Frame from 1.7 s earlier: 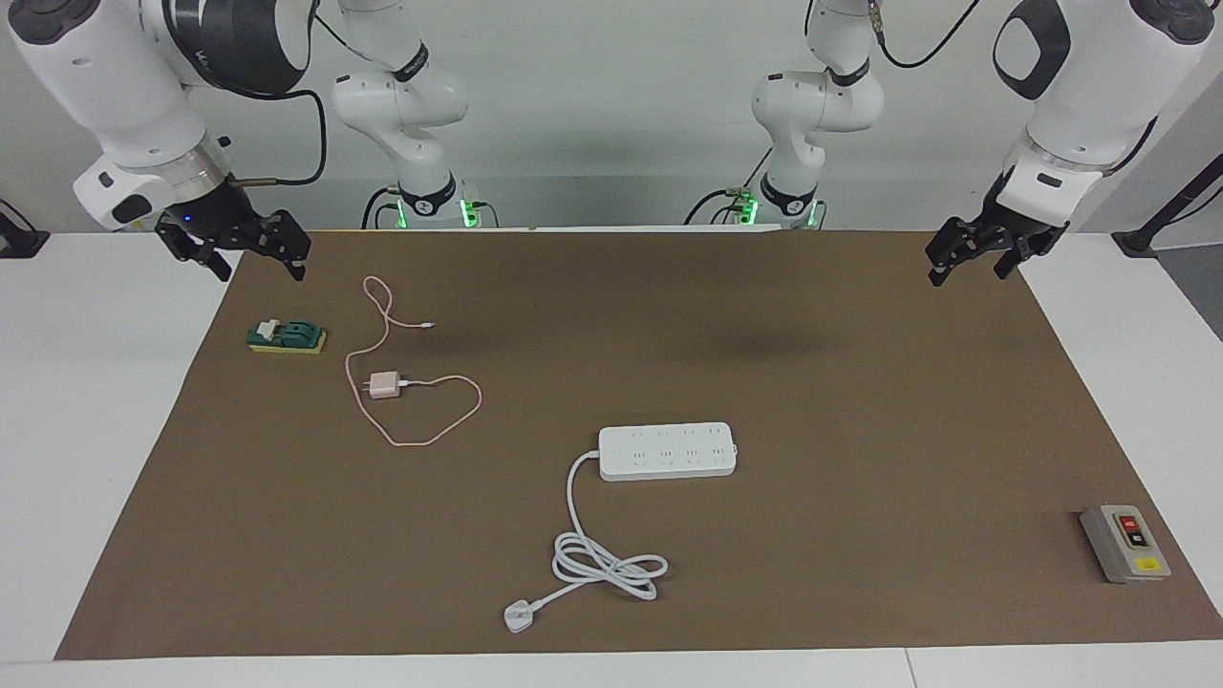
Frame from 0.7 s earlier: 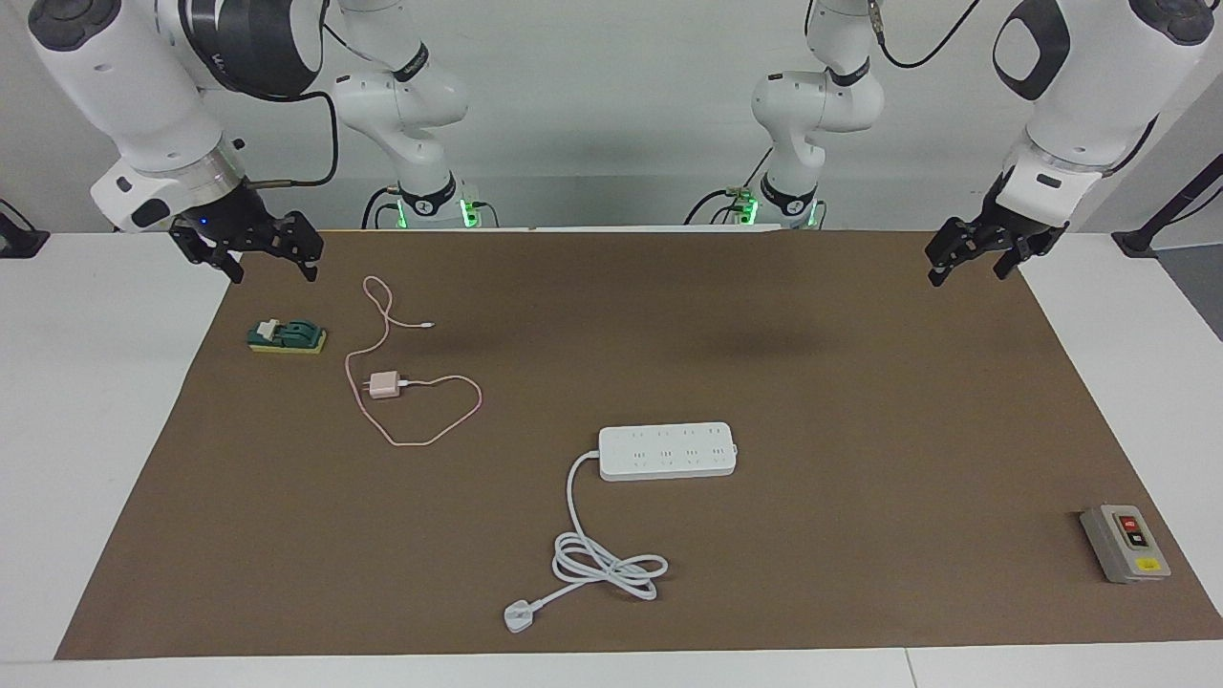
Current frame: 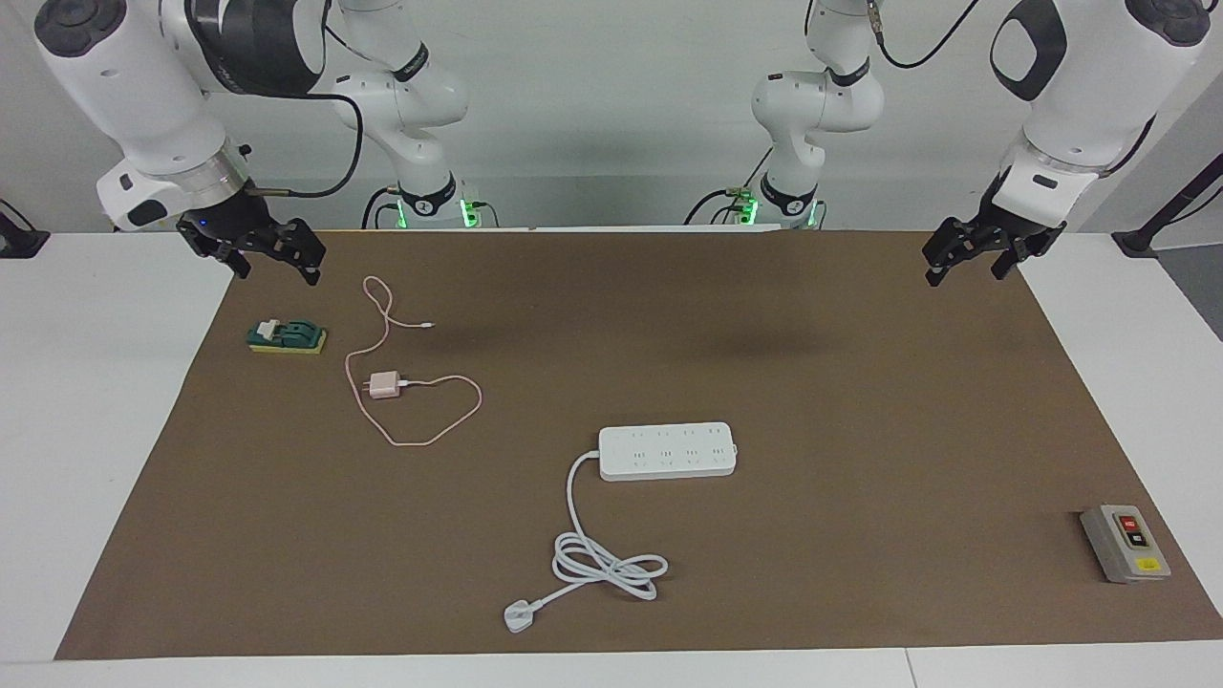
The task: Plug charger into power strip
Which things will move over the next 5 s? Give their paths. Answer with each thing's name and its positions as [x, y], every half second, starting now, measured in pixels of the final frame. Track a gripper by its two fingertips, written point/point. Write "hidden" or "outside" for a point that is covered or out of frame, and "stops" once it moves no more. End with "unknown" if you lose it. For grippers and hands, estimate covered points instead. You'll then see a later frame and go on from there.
pink charger with cable: [384, 384] [384, 384] [384, 384] [384, 384] [384, 384] [384, 384] [384, 384] [384, 384] [384, 384] [387, 382] [408, 372]
robot's left gripper: [935, 279]/[995, 272] [934, 279]/[994, 272] [934, 278]/[995, 272] [905, 272]/[958, 275] [842, 279]/[876, 294] [773, 282]/[787, 311] [740, 308]/[741, 337] [720, 311]/[712, 342] [697, 309]/[687, 343] [681, 312]/[672, 347] [679, 320]/[673, 354]
robot's right gripper: [247, 273]/[312, 279] [280, 257]/[327, 281] [339, 265]/[351, 307] [342, 297]/[337, 345] [361, 328]/[364, 371] [372, 353]/[376, 393] [374, 361]/[376, 402] [375, 363]/[378, 404] [377, 365]/[379, 405] [382, 376]/[384, 396] [395, 372]/[395, 394]

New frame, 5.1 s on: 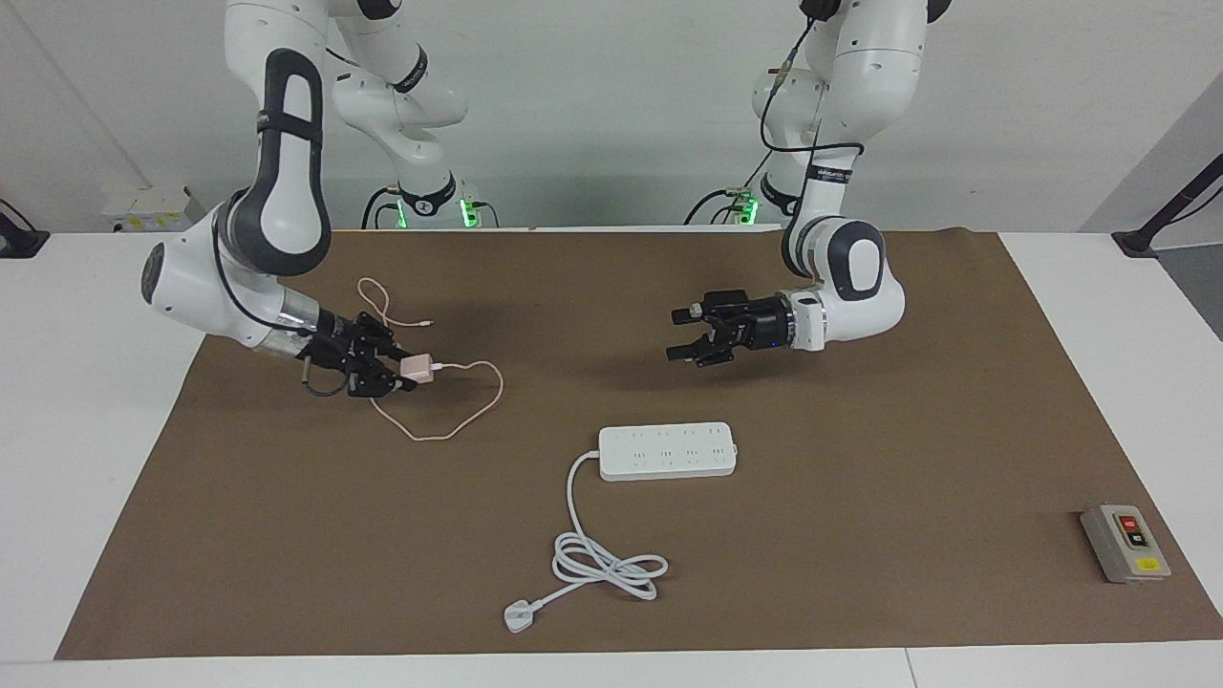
pink charger with cable: [417, 369] [489, 346] [552, 344] [602, 347] [637, 346] [649, 344] [644, 329] stops
robot's left gripper: [677, 319]/[671, 354] [675, 319]/[670, 354] [671, 319]/[666, 354] [669, 320]/[665, 355] [659, 318]/[654, 355] [650, 321]/[647, 356] [650, 323]/[647, 358] [651, 324]/[648, 359] [652, 325]/[650, 361] [650, 323]/[648, 359] [652, 313]/[650, 350]
robot's right gripper: [412, 363]/[413, 386] [485, 341]/[487, 364] [549, 339]/[550, 363] [598, 343]/[597, 366] [626, 340]/[626, 362] [642, 340]/[642, 362] [638, 322]/[640, 345] stops

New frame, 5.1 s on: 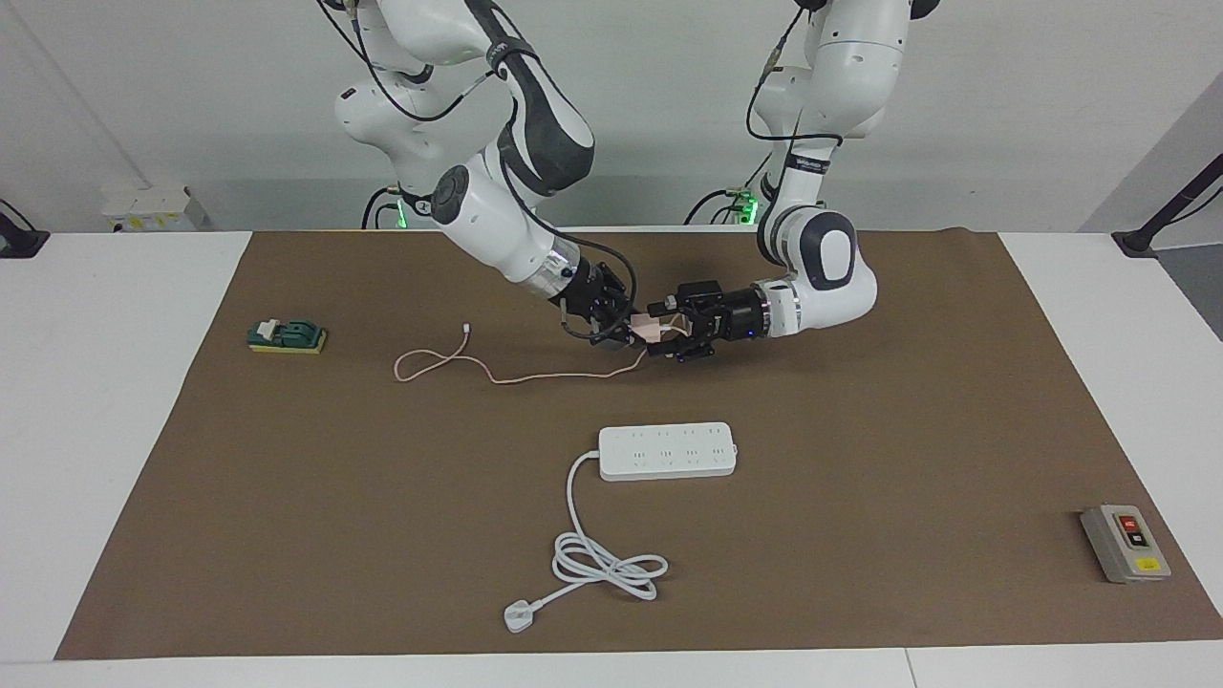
pink charger with cable: [644, 329] [644, 329] [644, 329] [644, 329] [649, 326] [686, 323] [779, 326] [833, 322] [863, 329] [854, 332] [852, 344]
robot's left gripper: [652, 313]/[651, 350] [650, 317]/[648, 349] [644, 327]/[644, 342] [644, 328]/[644, 340] [645, 327]/[645, 340] [684, 323]/[685, 335] [776, 328]/[783, 334] [825, 327]/[838, 327] [861, 335]/[876, 332] [846, 337]/[860, 332] [858, 355]/[864, 344]
robot's right gripper: [638, 321]/[640, 344] [638, 321]/[640, 344] [638, 322]/[639, 345] [637, 322]/[639, 345] [633, 315]/[636, 352] [587, 315]/[593, 358] [490, 306]/[523, 333] [347, 276]/[396, 291] [298, 270]/[356, 282] stops

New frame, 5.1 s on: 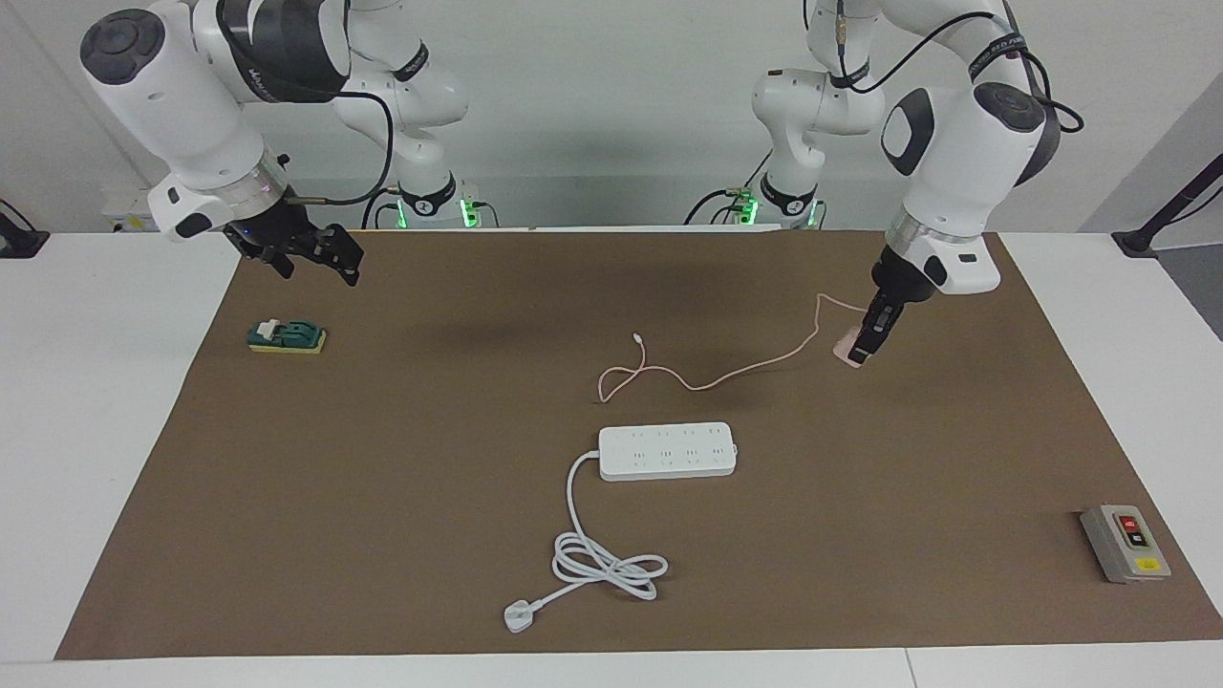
pink charger with cable: [852, 346] [793, 358] [769, 371] [737, 391] [729, 402] [732, 411] [731, 413] [728, 416] [724, 420] stops
robot's left gripper: [857, 357]/[862, 346] [800, 370]/[798, 355] [779, 381]/[775, 366] [736, 400]/[734, 383] [739, 411]/[735, 395] [741, 419]/[738, 402] [741, 421]/[737, 404] [737, 424]/[733, 407] [734, 428]/[731, 412] stops
robot's right gripper: [291, 272]/[352, 279] [263, 269]/[324, 274] stops

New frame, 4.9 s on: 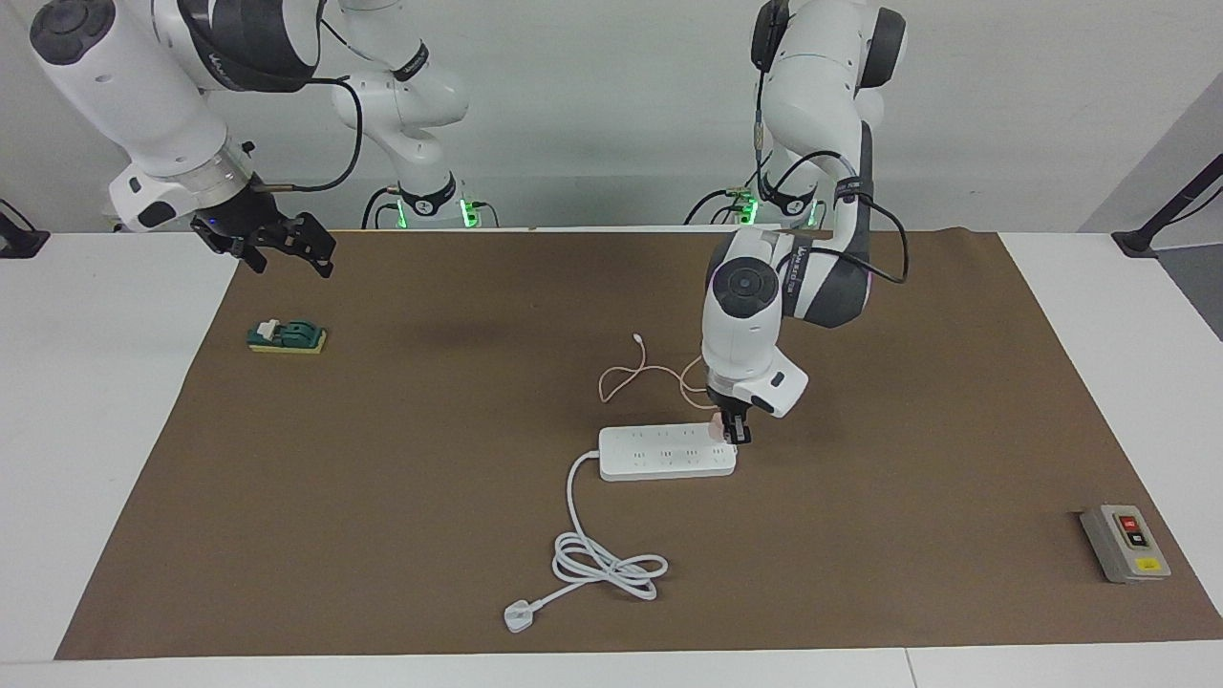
robot's left gripper: [731, 435]/[727, 419] [730, 437]/[726, 421] [727, 435]/[724, 418] [724, 433]/[721, 416] [724, 433]/[720, 417] [723, 433]/[719, 417] [722, 433]/[719, 418] [727, 437]/[722, 411] [749, 414]/[744, 383] [787, 383]/[788, 344] [851, 312]/[871, 277]

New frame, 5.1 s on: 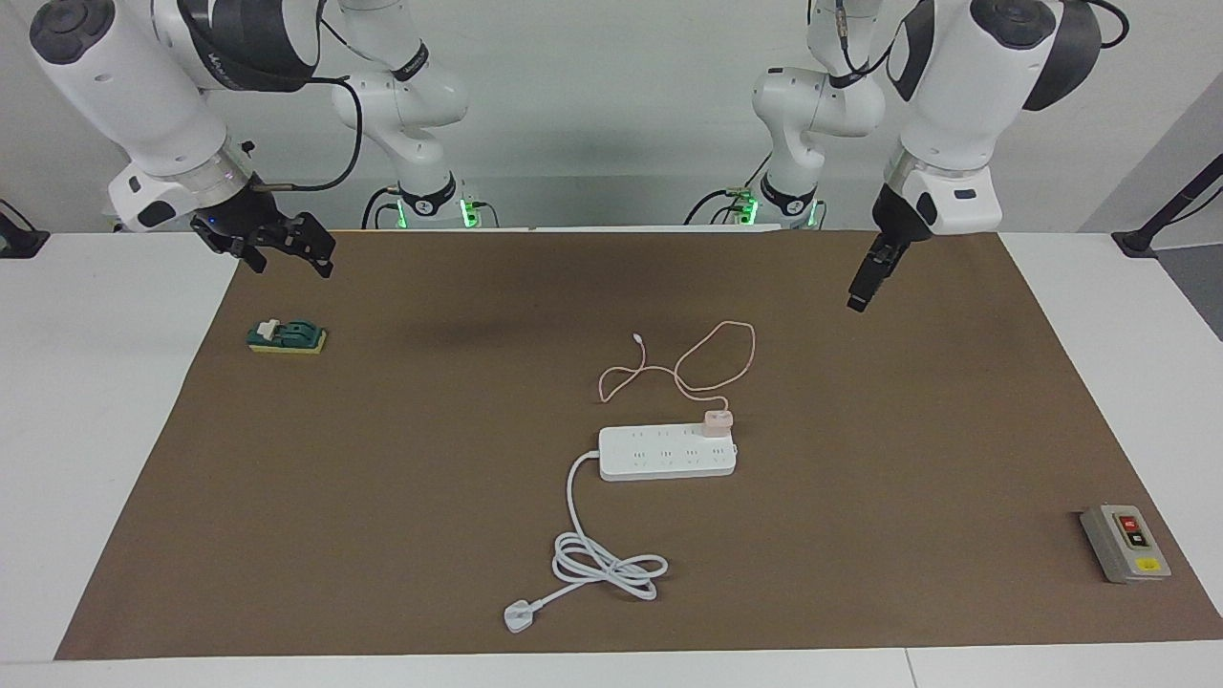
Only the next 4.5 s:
robot's left gripper: [860, 304]/[883, 269] [914, 255]/[956, 230] [925, 227]/[979, 213] [923, 217]/[981, 208] [937, 217]/[994, 207] [952, 229]/[1006, 216] [953, 242]/[1008, 228] [943, 254]/[1002, 244] [949, 262]/[1008, 255] [935, 264]/[995, 258]

